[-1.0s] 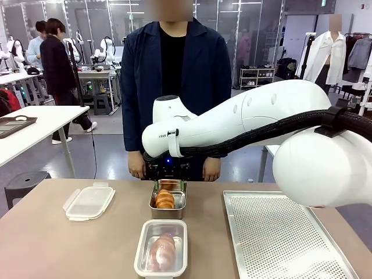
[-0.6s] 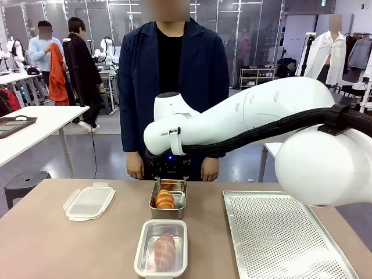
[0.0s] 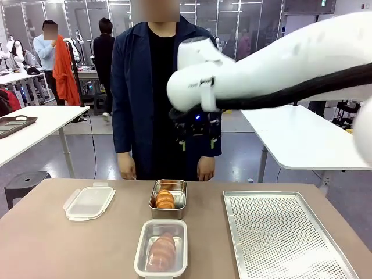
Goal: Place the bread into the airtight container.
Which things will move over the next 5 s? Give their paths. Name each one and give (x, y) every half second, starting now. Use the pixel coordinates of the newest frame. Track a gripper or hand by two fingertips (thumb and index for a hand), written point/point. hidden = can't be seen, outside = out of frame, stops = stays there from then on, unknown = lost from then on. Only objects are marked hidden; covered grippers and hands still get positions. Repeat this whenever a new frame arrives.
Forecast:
translucent plastic lid: (90, 202) (90, 202) (107, 181) (156, 154) (168, 192) stops
human hand on the left: (135, 176)/(133, 180) (103, 172)/(93, 180) (123, 164)/(117, 167) (147, 145)/(141, 160) (156, 190)/(145, 198) (158, 192)/(145, 203) (162, 200)/(153, 213) (171, 205)/(170, 215) (158, 193)/(156, 201) (144, 181)/(142, 187) (139, 174)/(137, 179)
human hand on the right: (198, 177)/(201, 181) (189, 173)/(191, 179) (153, 169)/(157, 173) (168, 146)/(169, 155) (183, 195)/(191, 203) (183, 196)/(191, 205) (178, 189)/(182, 204) (165, 169)/(165, 185) (185, 160)/(185, 171) (204, 151)/(206, 158) (217, 150)/(219, 154)
robot's right gripper: (212, 147)/(186, 148) (251, 116)/(220, 118) (317, 81)/(280, 88) outside/(354, 85) outside/(356, 86) stops

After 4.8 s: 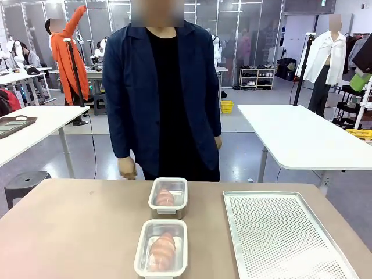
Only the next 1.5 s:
human hand on the left: (135, 174)/(133, 179) (145, 174)/(142, 178) (155, 174)/(152, 178) (163, 173)/(159, 177)
human hand on the right: (216, 146)/(218, 149) (219, 157)/(221, 161) (221, 168)/(223, 172) (223, 177)/(226, 181)

